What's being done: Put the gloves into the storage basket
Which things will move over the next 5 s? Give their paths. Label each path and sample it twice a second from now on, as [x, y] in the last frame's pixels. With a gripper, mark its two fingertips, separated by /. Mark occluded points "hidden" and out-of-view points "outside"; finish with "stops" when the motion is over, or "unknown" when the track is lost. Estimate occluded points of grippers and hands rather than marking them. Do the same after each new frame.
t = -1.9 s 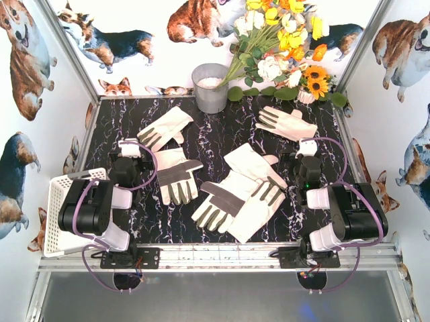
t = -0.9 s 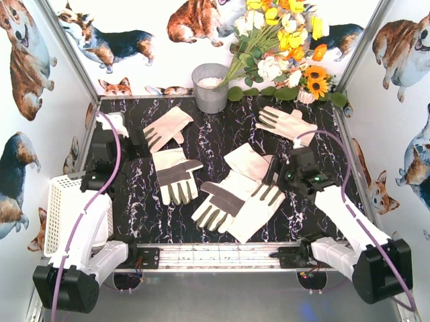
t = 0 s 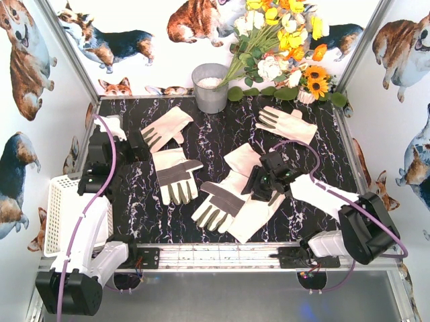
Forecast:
cream work glove with grey palm band: [225, 203] [223, 201] [221, 189] [218, 183] [216, 194] [216, 198] [213, 195] [210, 191] [203, 185] [195, 180] [194, 181]
robot's left gripper: [123, 148]/[147, 145] [126, 151]/[149, 148] [134, 151]/[156, 149] [173, 154]/[186, 163] [188, 156]/[195, 173] [212, 166]/[215, 185] [216, 186]/[216, 186] [208, 173]/[208, 173] [190, 155]/[190, 155] [194, 171]/[194, 171] [190, 179]/[190, 179]
robot's right gripper: [242, 193]/[251, 197] [242, 195]/[242, 195] [234, 175]/[234, 175] [224, 176]/[224, 176] [224, 184]/[224, 184] [223, 192]/[223, 192] [224, 193]/[224, 193] [231, 172]/[241, 170] [235, 175]/[245, 180] [253, 183]/[266, 191] [261, 201]/[271, 204]

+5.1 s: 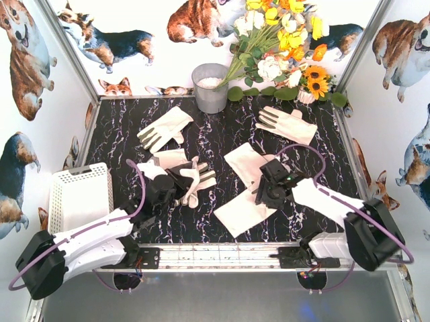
cream work glove with grey palm band: [194, 181] [219, 178] [227, 186] [220, 193] [217, 194] stops
cream work glove with olive finger sides: [251, 207] [263, 197] [272, 195] [272, 195] [272, 195] [272, 194] [272, 192] [275, 188] stops
cream work glove with olive finger sides: [256, 168] [259, 162] [261, 160] stops
robot's left gripper: [192, 178]/[192, 178] [216, 164]/[216, 164] [221, 178]/[221, 178] [189, 201]/[202, 195] [182, 184]/[200, 185] [194, 186]/[210, 187] [204, 190]/[208, 190] [202, 205]/[207, 205] [198, 178]/[212, 177] [196, 170]/[207, 166] [196, 173]/[206, 172]
robot's right gripper: [258, 203]/[268, 206] [273, 194]/[282, 198] [279, 184]/[291, 189] [252, 188]/[263, 191] [234, 201]/[244, 208] [226, 210]/[236, 217] [230, 208]/[238, 212] [234, 201]/[244, 203] [237, 197]/[252, 200] [241, 191]/[254, 196] [231, 200]/[240, 200]

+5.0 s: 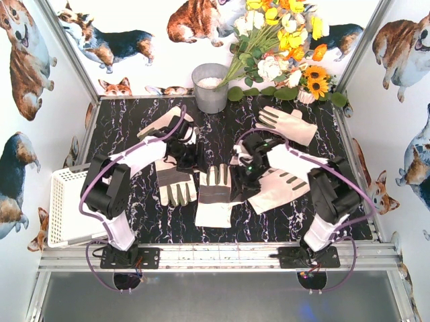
cream work glove with olive finger sides: [276, 188] [276, 188] [277, 188] [277, 188] [277, 188] [277, 188] [277, 188] [275, 187] [273, 187] [281, 185] [273, 170]
robot's left gripper: [196, 173]/[206, 172] [198, 181]/[205, 181] [208, 184]/[211, 184] [200, 152]/[219, 153] [197, 123]/[218, 121] [190, 131]/[211, 130] [185, 133]/[207, 132] [185, 134]/[206, 132] [185, 134]/[206, 133] [191, 131]/[212, 131] [224, 128]/[245, 137]
robot's right gripper: [231, 200]/[240, 200] [233, 199]/[239, 199] [241, 203]/[246, 203] [242, 189]/[256, 189] [268, 184]/[283, 191] [287, 182]/[300, 193] [295, 186]/[306, 197] [292, 190]/[298, 196] [293, 189]/[293, 189] [300, 180]/[300, 180] [290, 165]/[290, 165]

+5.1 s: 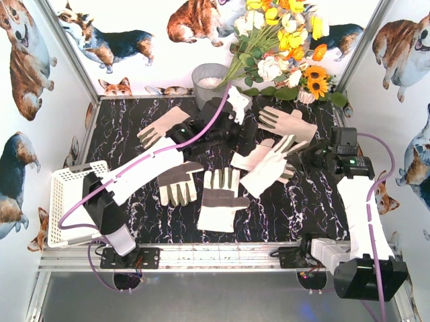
cream work glove with olive finger sides: [271, 166] [270, 154] [267, 148] [263, 146] [257, 139] [244, 124] [244, 114] [245, 114] [243, 115] stops
robot's left gripper: [234, 134]/[254, 145] [254, 144]/[274, 158] [260, 147]/[279, 161] [260, 149]/[268, 154] [252, 142]/[252, 142] [235, 121]/[235, 121] [239, 116]/[239, 116] stops
robot's right gripper: [286, 159]/[286, 159] [285, 145]/[285, 145] [281, 145]/[281, 145] [274, 140]/[274, 140] [273, 131]/[277, 142] [259, 117]/[266, 131] [241, 122]/[250, 130] [238, 122]/[249, 126] [237, 122]/[248, 126] [233, 120]/[244, 123] [229, 129]/[245, 126]

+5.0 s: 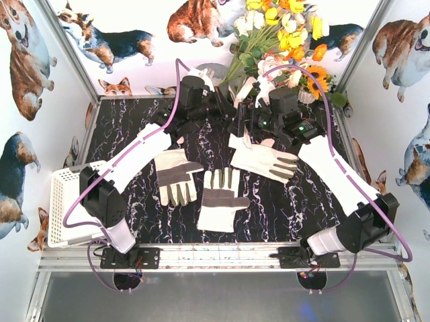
cream work glove with olive finger sides: [241, 114] [241, 113] [240, 114] [240, 118] [235, 109] [221, 83] [216, 87] [221, 95] [224, 110] [225, 132] [229, 176]
robot's left gripper: [239, 113]/[239, 113] [239, 110]/[239, 110] [238, 110]/[238, 110] [236, 110]/[238, 109] [207, 109]/[223, 98] [214, 90]/[216, 79] [210, 80]/[210, 80] [216, 88]/[216, 88] [219, 93]/[219, 93] [223, 120]/[223, 120] [229, 178]/[229, 178]
robot's right gripper: [229, 128]/[245, 126] [227, 125]/[244, 119] [228, 123]/[240, 118] [235, 121]/[236, 121] [243, 109]/[244, 110] [229, 81]/[229, 81] [225, 84]/[226, 85] [225, 80]/[227, 83] [227, 87]/[229, 89] [233, 119]/[234, 119] [239, 180]/[240, 180]

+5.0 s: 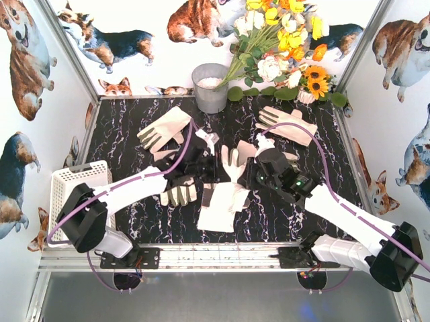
cream work glove with olive finger sides: [230, 180] [233, 191] [228, 197] [224, 198] [221, 198] [221, 200] [223, 202] stops
robot's left gripper: [229, 178]/[229, 178] [231, 189]/[231, 189] [227, 191]/[227, 191] [218, 195]/[218, 195] [216, 196]/[216, 196] [204, 196]/[208, 196] [201, 194]/[205, 194] [206, 189]/[210, 189] [213, 189]/[213, 189] [209, 189]/[209, 189] [207, 192]/[207, 192]
robot's right gripper: [239, 180]/[240, 180] [240, 189]/[241, 189] [236, 194]/[237, 193] [228, 196]/[229, 196] [226, 198]/[227, 198] [227, 201]/[228, 201] stops

